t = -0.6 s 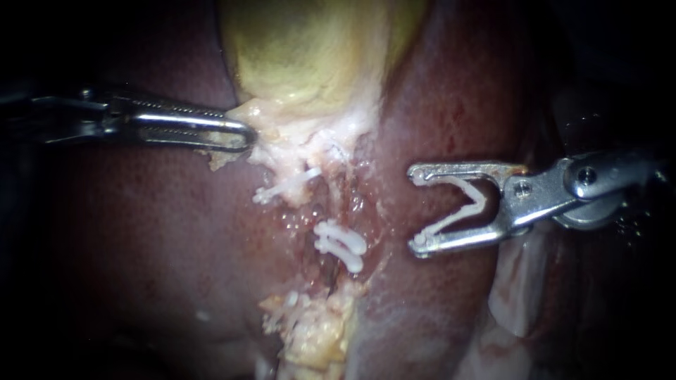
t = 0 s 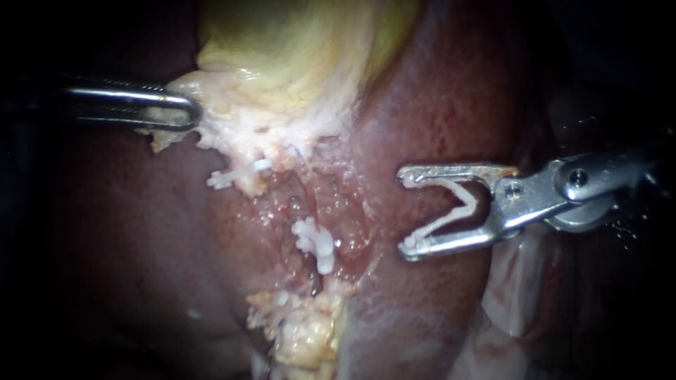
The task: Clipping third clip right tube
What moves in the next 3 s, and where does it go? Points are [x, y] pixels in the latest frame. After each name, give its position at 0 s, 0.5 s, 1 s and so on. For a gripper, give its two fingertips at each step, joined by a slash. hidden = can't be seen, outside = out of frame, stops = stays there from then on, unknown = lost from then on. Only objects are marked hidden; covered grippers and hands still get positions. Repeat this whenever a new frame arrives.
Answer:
white surgical clip: [445, 207] [388, 205] [338, 205] [316, 207] [298, 205] stops
right gripper: [399, 175]/[401, 251] [349, 174]/[344, 242] [305, 173]/[295, 235] [285, 175]/[276, 236] [266, 179]/[254, 229] [259, 185]/[253, 223] [253, 191]/[252, 218]

